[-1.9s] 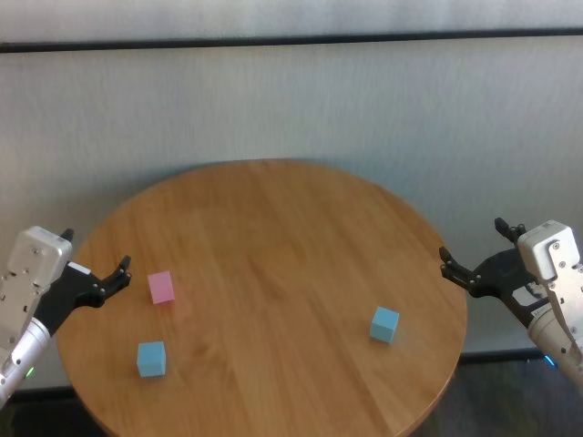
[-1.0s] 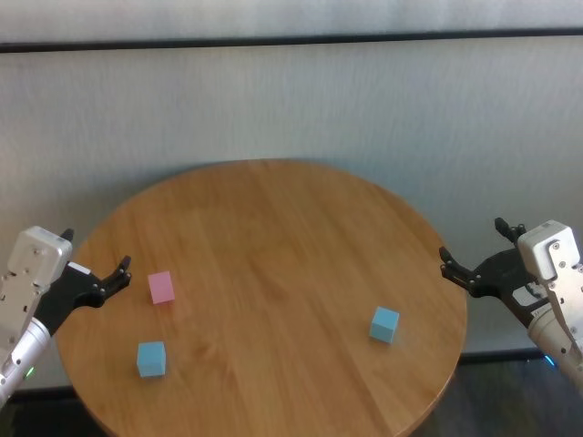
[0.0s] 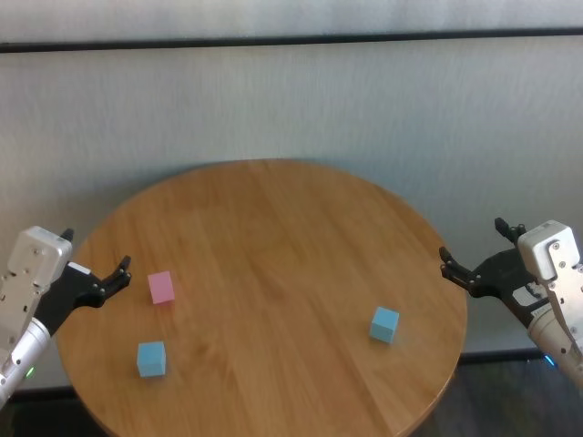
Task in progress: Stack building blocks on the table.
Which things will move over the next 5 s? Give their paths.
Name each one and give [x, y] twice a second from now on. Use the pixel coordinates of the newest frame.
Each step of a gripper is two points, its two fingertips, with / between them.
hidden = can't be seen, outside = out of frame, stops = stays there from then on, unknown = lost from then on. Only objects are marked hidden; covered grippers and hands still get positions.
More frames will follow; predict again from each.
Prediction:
robot's left gripper: [72, 222]/[126, 248] [73, 222]/[127, 249] [98, 230]/[149, 261] [121, 270]/[166, 305] [119, 311]/[165, 341] [117, 328]/[164, 354] [116, 329]/[165, 350] [115, 321]/[165, 341] [110, 321]/[161, 335] [113, 325]/[165, 335] [117, 327]/[169, 338]

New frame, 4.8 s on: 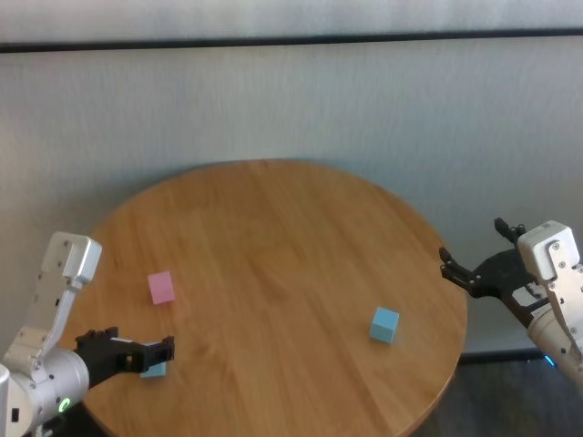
light blue cube: [151, 360] [151, 360] [151, 360] [151, 360] [151, 360] [151, 360] [151, 360] [150, 359] [148, 359] [146, 348] [151, 322]
robot's left gripper: [115, 326]/[168, 336] [120, 330]/[172, 342] [128, 333]/[180, 345] [126, 334]/[179, 346] [124, 336]/[176, 349] [125, 337]/[177, 351] [126, 338]/[177, 352] [132, 339]/[171, 350] [139, 341]/[164, 348] [142, 333]/[162, 340] [148, 304]/[167, 314]

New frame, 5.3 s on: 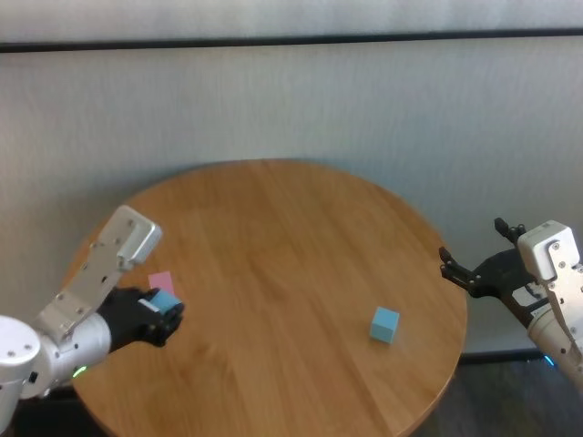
light blue cube: [163, 306] [217, 305] [235, 310] [240, 320] [242, 320] [254, 324] [261, 326] stops
robot's left gripper: [167, 289]/[185, 301] [215, 286]/[231, 300] [240, 292]/[254, 308] [246, 300]/[260, 315] [249, 302]/[263, 317] [247, 299]/[264, 319] [240, 292]/[268, 323] [209, 256]/[250, 287] [133, 211]/[184, 233] [87, 198]/[143, 215] [86, 198]/[142, 214]
robot's right gripper: [442, 246]/[493, 220] [442, 246]/[493, 220] [442, 246]/[493, 220] [442, 246]/[493, 220] [442, 246]/[493, 220] [442, 246]/[493, 220] [442, 246]/[493, 220] [442, 246]/[493, 220] [442, 246]/[493, 220] [442, 246]/[493, 220] [432, 252]/[482, 225]

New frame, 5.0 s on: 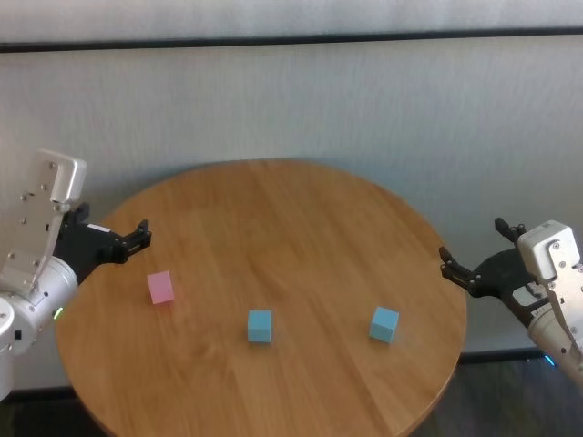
robot's right gripper: [432, 252]/[482, 225] [393, 277]/[436, 249] [372, 301]/[408, 269] [379, 320]/[410, 284] [378, 329]/[406, 292] [373, 329]/[401, 293] [371, 330]/[398, 295] [367, 331]/[394, 297] [365, 333]/[392, 299] [366, 332]/[391, 300] [367, 327]/[386, 303]

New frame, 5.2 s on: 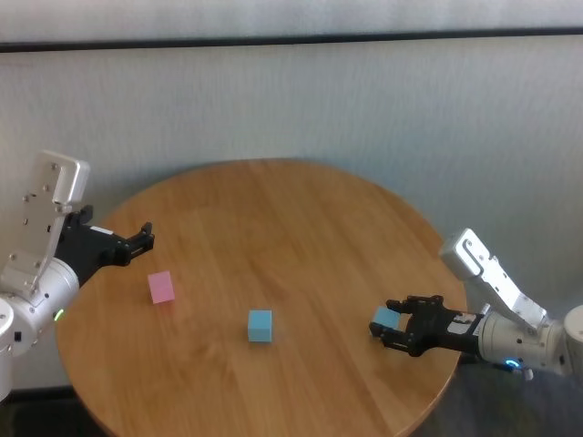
light blue cube: [384, 323] [368, 313] [332, 297] [310, 289] [297, 295] [283, 298] [268, 300] [263, 304] [262, 307] [260, 309] [259, 310]
robot's right gripper: [367, 324]/[382, 304] [352, 314]/[362, 299] [319, 301]/[328, 285] [295, 291]/[304, 276] [280, 294]/[289, 280] [263, 297]/[272, 282] [251, 300]/[260, 285] [247, 304]/[256, 289] [245, 307]/[254, 292] [244, 310]/[252, 294] [242, 311]/[250, 296]

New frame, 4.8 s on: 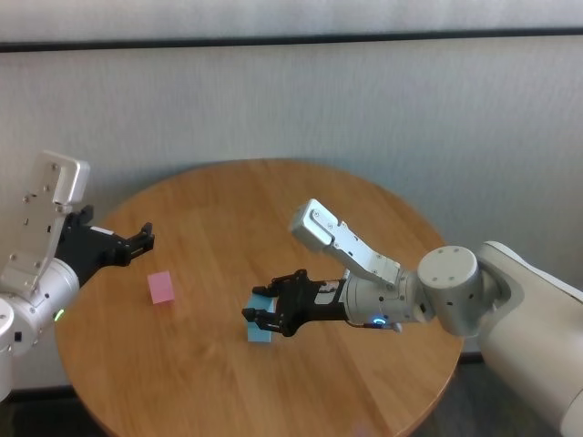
robot's left gripper: [91, 200]/[146, 217] [91, 200]/[146, 217] [91, 200]/[146, 217] [91, 200]/[146, 217] [91, 200]/[146, 217] [91, 200]/[146, 217] [94, 202]/[149, 218] [108, 222]/[164, 234] [124, 252]/[179, 261] [130, 259]/[185, 266] [131, 257]/[185, 263]
robot's right gripper: [243, 311]/[251, 295] [242, 312]/[250, 296] [240, 316]/[252, 291] [238, 311]/[258, 273] [264, 273]/[294, 235] [319, 234]/[358, 205] [332, 228]/[374, 201] stops

